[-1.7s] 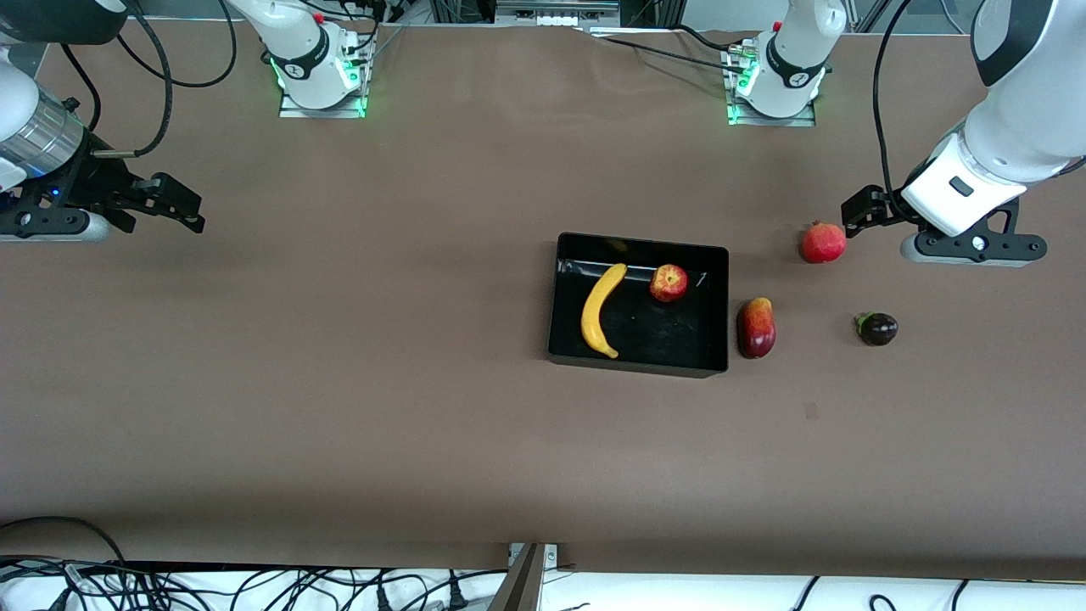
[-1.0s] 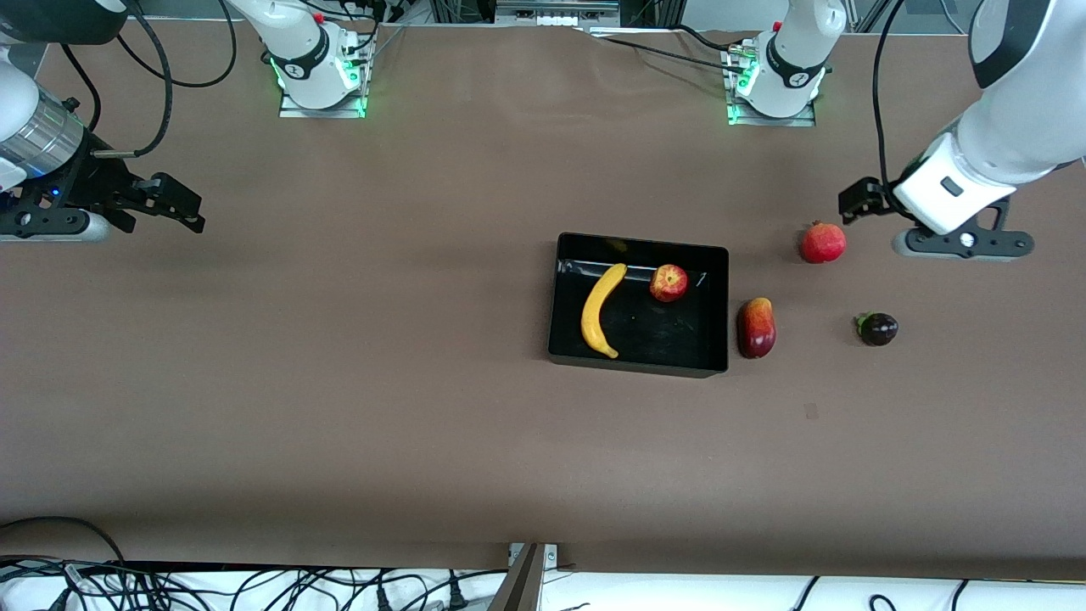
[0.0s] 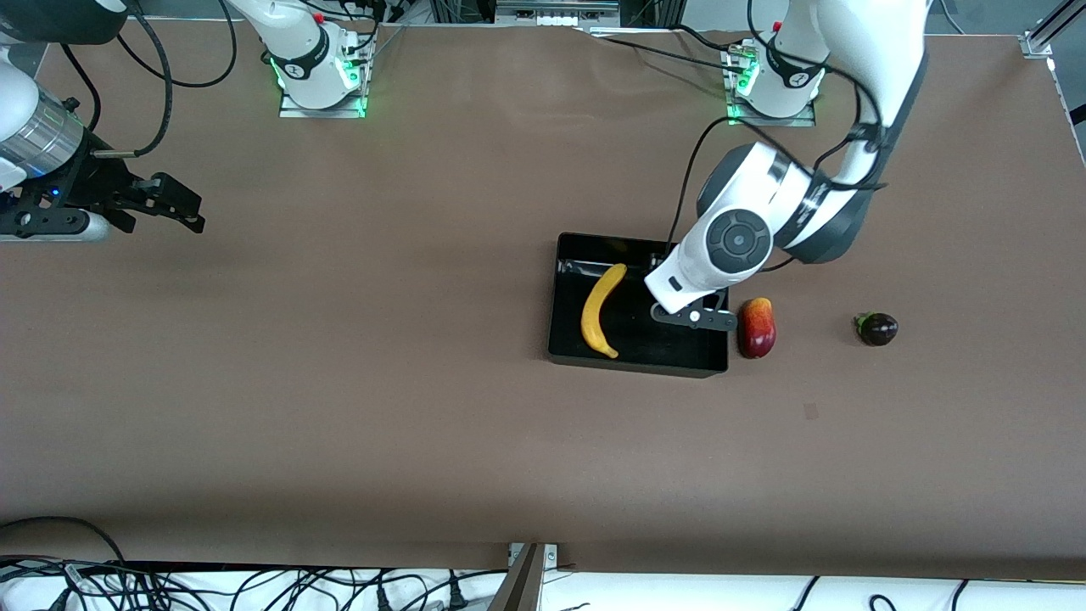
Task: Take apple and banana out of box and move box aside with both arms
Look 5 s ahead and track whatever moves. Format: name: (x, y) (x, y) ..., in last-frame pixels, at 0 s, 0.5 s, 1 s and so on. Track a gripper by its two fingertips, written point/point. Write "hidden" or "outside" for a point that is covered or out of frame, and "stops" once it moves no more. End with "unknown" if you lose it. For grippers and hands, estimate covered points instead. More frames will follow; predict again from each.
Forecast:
robot's left gripper: (657, 271)/(706, 278) (648, 284)/(691, 293) (652, 285)/(682, 291) (694, 270)/(729, 275) (764, 271)/(797, 279) (743, 256)/(772, 265) (744, 254)/(785, 268) (727, 263)/(775, 282) (625, 272)/(671, 286) (584, 292)/(628, 301) (575, 303)/(617, 312)

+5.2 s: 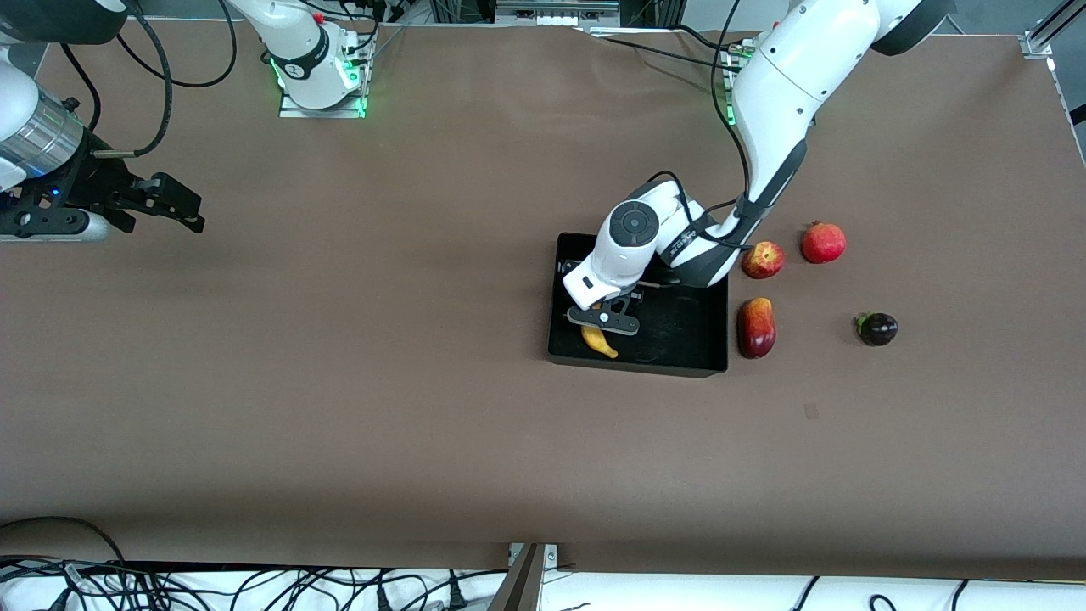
yellow banana: (599, 311) (608, 309) (636, 309) (705, 308) (790, 316) (835, 339) (816, 358) stops
robot's left gripper: (578, 304)/(615, 312) (590, 311)/(601, 313) (619, 318)/(619, 318) (674, 308)/(674, 308) (783, 330)/(783, 330) (816, 345)/(823, 348) (797, 340)/(831, 358) (832, 321)/(884, 345) (888, 287)/(952, 309) (886, 286)/(950, 288) (892, 264)/(956, 263)
robot's right gripper: (135, 227)/(198, 227) (135, 227)/(198, 227) (135, 227)/(198, 227) (135, 227)/(198, 227) (147, 231)/(210, 230) (198, 253)/(255, 249) (322, 269)/(376, 267) (467, 278)/(515, 283) (520, 278)/(565, 281) (528, 285)/(562, 287) (542, 293)/(544, 293)

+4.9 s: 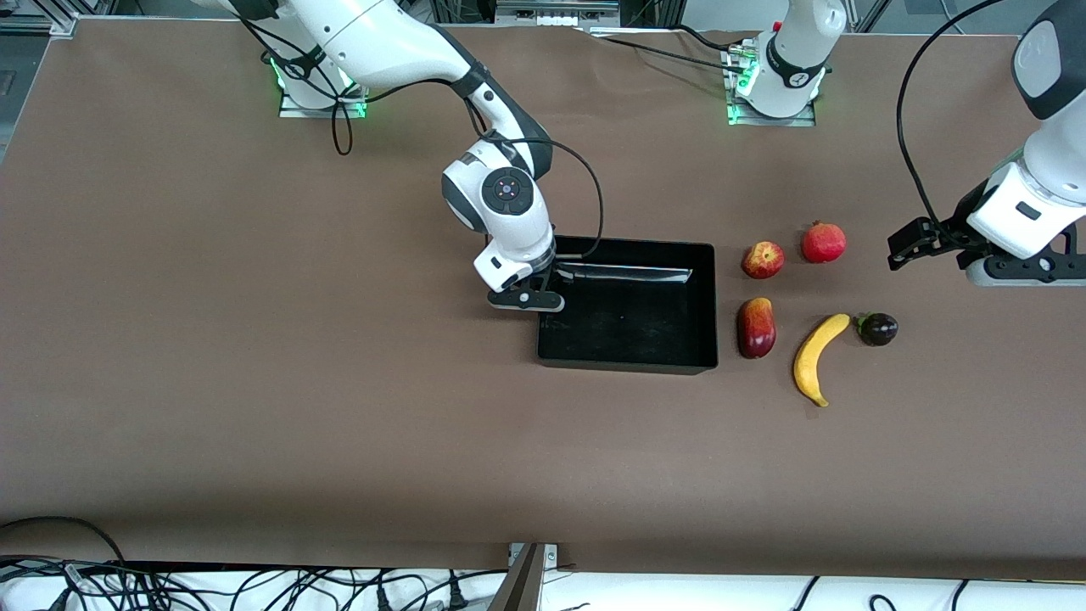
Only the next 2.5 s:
black plastic box: (628, 304) (545, 320) (427, 330) (322, 329) stops
robot's left gripper: (892, 265)/(955, 265) (889, 248)/(952, 247) (901, 228)/(966, 230) (917, 223)/(983, 224) (903, 216)/(969, 219) (897, 215)/(963, 219)
robot's right gripper: (542, 293)/(546, 293) (483, 308)/(485, 308) (317, 332)/(318, 332) (236, 329)/(238, 329) (242, 325)/(249, 324) (198, 319)/(242, 314)

